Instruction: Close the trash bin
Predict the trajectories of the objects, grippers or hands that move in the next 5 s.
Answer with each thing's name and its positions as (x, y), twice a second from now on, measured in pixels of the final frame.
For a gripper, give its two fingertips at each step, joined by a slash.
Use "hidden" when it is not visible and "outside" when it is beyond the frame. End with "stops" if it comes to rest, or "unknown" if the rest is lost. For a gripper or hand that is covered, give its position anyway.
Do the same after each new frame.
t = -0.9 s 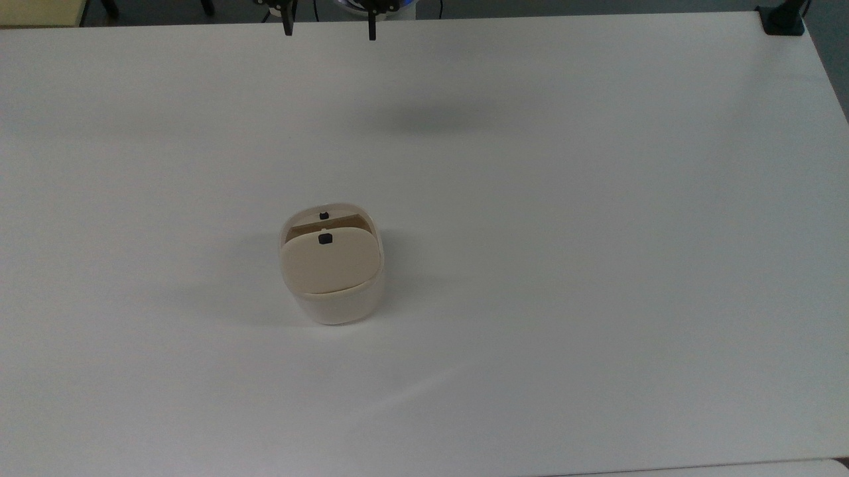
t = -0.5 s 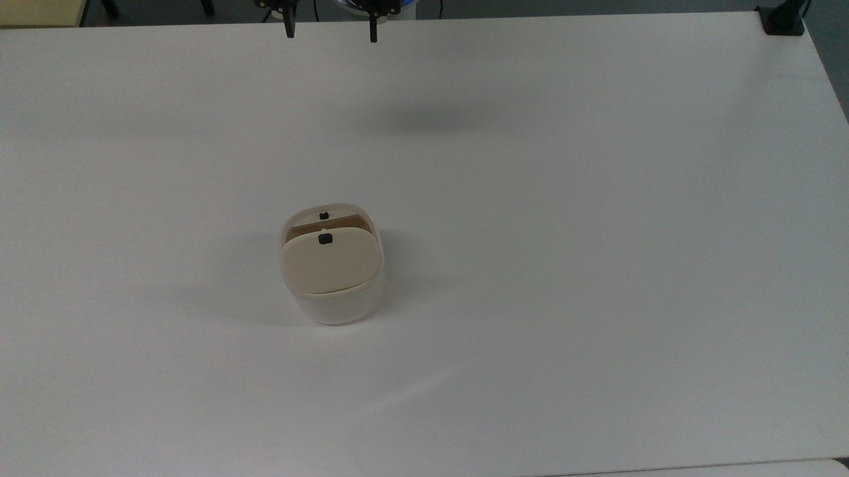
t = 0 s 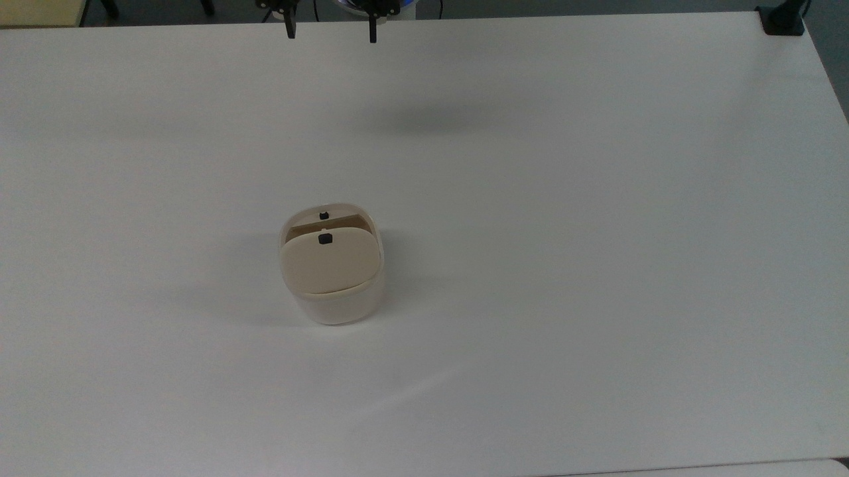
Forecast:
gripper: (298, 38)/(372, 41) (323, 49)/(350, 50) (333, 80)/(334, 80) (313, 168)/(314, 168) (307, 237)/(307, 237) (313, 254)/(314, 254) (323, 226)/(323, 226) (329, 231)/(329, 231) (332, 238)/(332, 238) (330, 209)/(331, 208) (327, 113)/(328, 113)

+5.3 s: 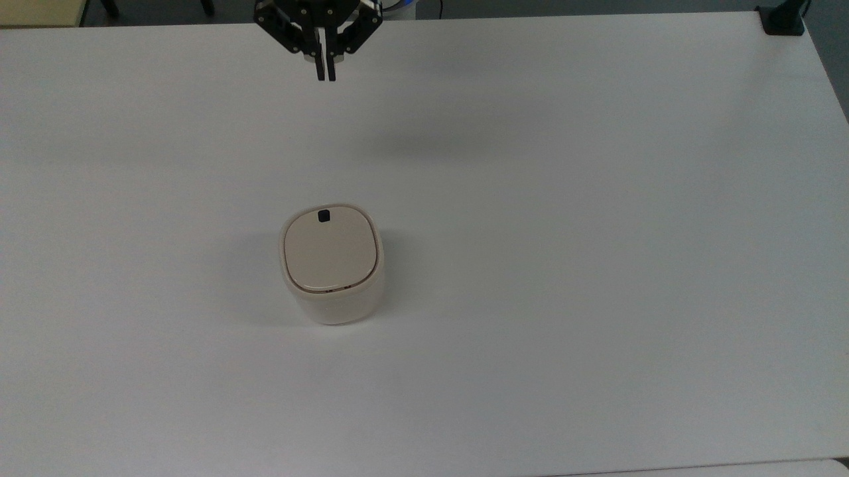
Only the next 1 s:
gripper: (326, 78)/(333, 79) (323, 63)/(365, 64) (306, 48)/(379, 51)

